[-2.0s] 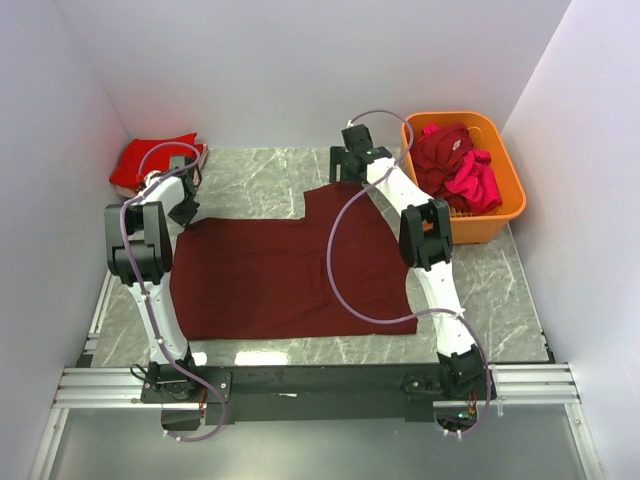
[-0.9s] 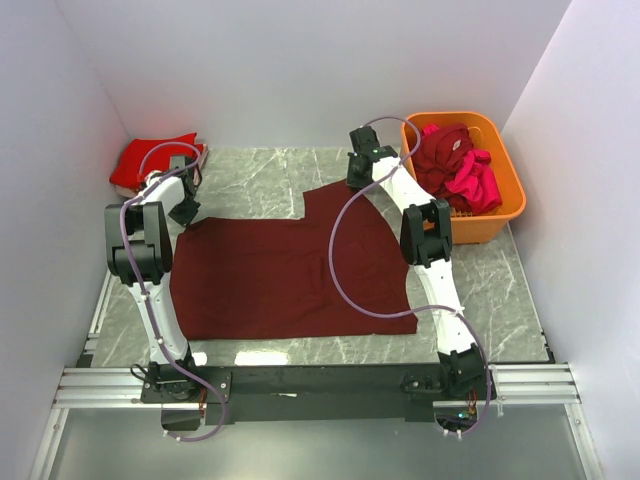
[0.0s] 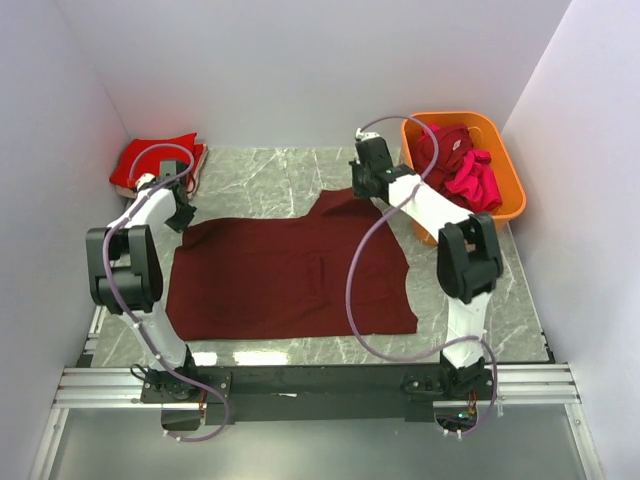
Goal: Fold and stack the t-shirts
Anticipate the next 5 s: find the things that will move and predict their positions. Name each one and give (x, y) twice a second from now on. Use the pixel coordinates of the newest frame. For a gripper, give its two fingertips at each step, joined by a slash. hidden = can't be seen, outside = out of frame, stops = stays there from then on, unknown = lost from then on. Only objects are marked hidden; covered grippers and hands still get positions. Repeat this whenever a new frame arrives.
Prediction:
dark maroon t-shirt: (294, 271) (291, 277) (290, 281) (290, 287) (290, 291) stops
robot's left gripper: (184, 226)/(184, 226) (172, 233)/(172, 233) (164, 237)/(164, 237) (163, 248)/(163, 248) (161, 256)/(161, 256) (162, 287)/(164, 280) (155, 276)/(162, 241) (187, 279)/(202, 250) (186, 281)/(201, 252) (178, 285)/(194, 257) (177, 283)/(193, 254)
robot's right gripper: (359, 190)/(359, 190) (368, 210)/(368, 210) (373, 217)/(373, 217) (374, 237)/(374, 237) (378, 251)/(378, 251) (374, 297)/(375, 297) (359, 282)/(382, 281) (350, 277)/(373, 276) (337, 295)/(361, 290) (326, 332)/(344, 318) (325, 299)/(349, 289)

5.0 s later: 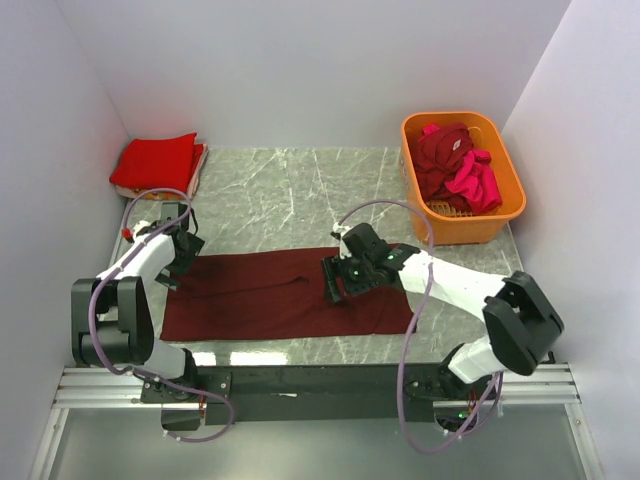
dark maroon t-shirt: (290, 294) (290, 294) (290, 293) (290, 280) (298, 268) (300, 272) (300, 273) (304, 270) (313, 261) (325, 254) (326, 254)
robot's left gripper: (177, 283)/(193, 254) (175, 281)/(191, 253) (175, 280)/(192, 252) (180, 284)/(197, 257) (203, 314)/(223, 286) (221, 345)/(250, 323) (247, 307)/(279, 294) (273, 319)/(306, 319) (309, 309)/(340, 310) (327, 292)/(358, 293) (250, 283)/(280, 270)
robot's right gripper: (326, 299)/(349, 289) (314, 320)/(335, 307) (347, 296)/(374, 297) (348, 242)/(373, 246) (336, 202)/(361, 201) (330, 190)/(354, 186) (331, 217)/(359, 217) (321, 232)/(349, 232) (317, 208)/(344, 206) (329, 199)/(357, 194) (337, 209)/(355, 208)

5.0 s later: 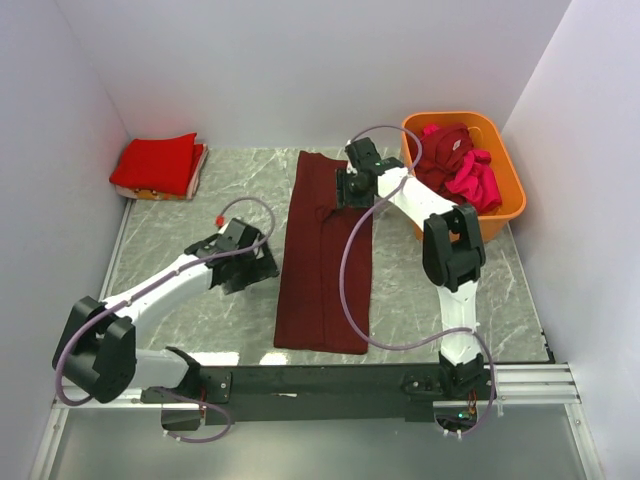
dark maroon t-shirt: (326, 254) (326, 254) (326, 254) (326, 254) (326, 254) (326, 254) (326, 254) (326, 254) (326, 256) (327, 259) (329, 237)
robot's left gripper: (246, 286)/(276, 273) (240, 290)/(269, 275) (239, 289)/(268, 274) (239, 290)/(268, 275) (239, 290)/(268, 275) (242, 290)/(271, 276) (268, 325)/(295, 316) (277, 337)/(282, 335) (279, 337)/(279, 337) (278, 336)/(278, 336) (290, 273)/(290, 273)
robot's right gripper: (337, 209)/(354, 208) (333, 210)/(348, 209) (330, 201)/(338, 201) (335, 202)/(335, 202) (354, 196)/(354, 196) (349, 213)/(375, 208) (345, 279)/(372, 276) (351, 325)/(374, 327) (355, 349)/(358, 349) (354, 350)/(354, 350) (357, 294)/(357, 294)

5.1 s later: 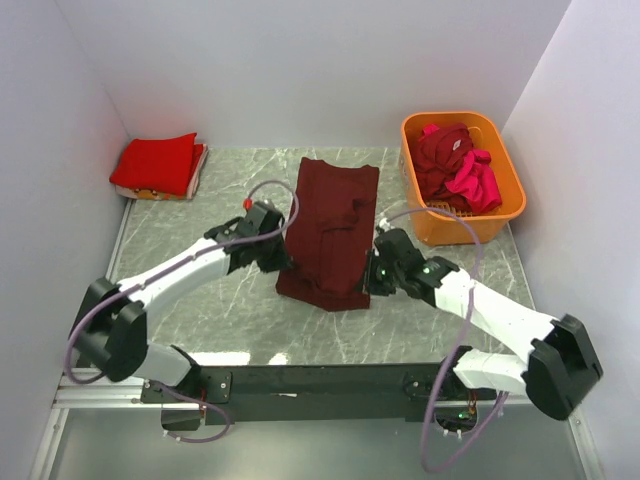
dark maroon t-shirt: (329, 234) (329, 228) (329, 227) (329, 226) (329, 226) (330, 226) (326, 238) (319, 256) (317, 250) (316, 246) (316, 242)
robot's left gripper: (291, 264)/(291, 264) (296, 232)/(296, 232) (298, 227)/(298, 227) (281, 228)/(308, 216) (271, 256)/(298, 245) (285, 274)/(288, 273) (280, 287)/(280, 287) (258, 287)/(258, 287) (263, 243)/(263, 243) (271, 213)/(271, 213) (280, 204)/(280, 204)
robot's right gripper: (357, 288)/(357, 288) (360, 257)/(360, 257) (361, 248)/(361, 248) (352, 234)/(370, 239) (357, 265)/(376, 270) (359, 287)/(372, 290) (362, 307)/(362, 307) (357, 318)/(357, 318) (366, 275)/(366, 275) (366, 243)/(366, 243) (363, 233)/(363, 233)

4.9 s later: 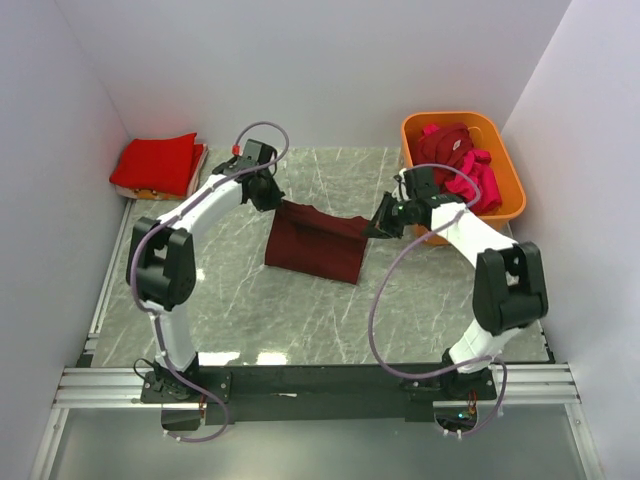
dark maroon t-shirt: (316, 242) (317, 240) (317, 238) (317, 239) (310, 236) (265, 216) (200, 176) (181, 144) (171, 133) (167, 159) (158, 164)
robot's left gripper: (280, 204)/(280, 204) (268, 204)/(295, 191) (269, 228)/(296, 218) (277, 235)/(298, 231) (285, 228)/(286, 228) (228, 194)/(229, 194) (180, 150)/(181, 151) (167, 125)/(167, 125) (153, 113)/(154, 113) (141, 138)/(142, 138) (111, 145)/(140, 139)
robot's right gripper: (363, 234)/(363, 234) (357, 215)/(373, 224) (353, 232)/(369, 239) (360, 238)/(377, 243) (368, 239)/(386, 243) (381, 239)/(401, 243) (384, 240)/(405, 243) (386, 239)/(407, 243) (387, 239)/(407, 243) (388, 238)/(409, 242) (390, 241)/(411, 246)

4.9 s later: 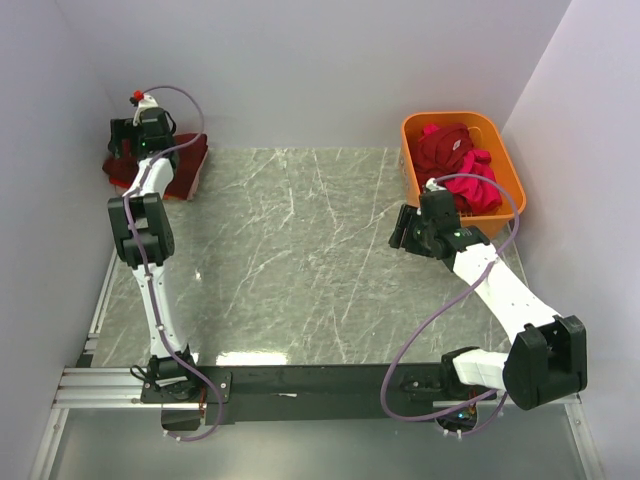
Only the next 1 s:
robot's left gripper: (110, 145)/(140, 139) (125, 132)/(156, 119) (227, 177)/(257, 161)

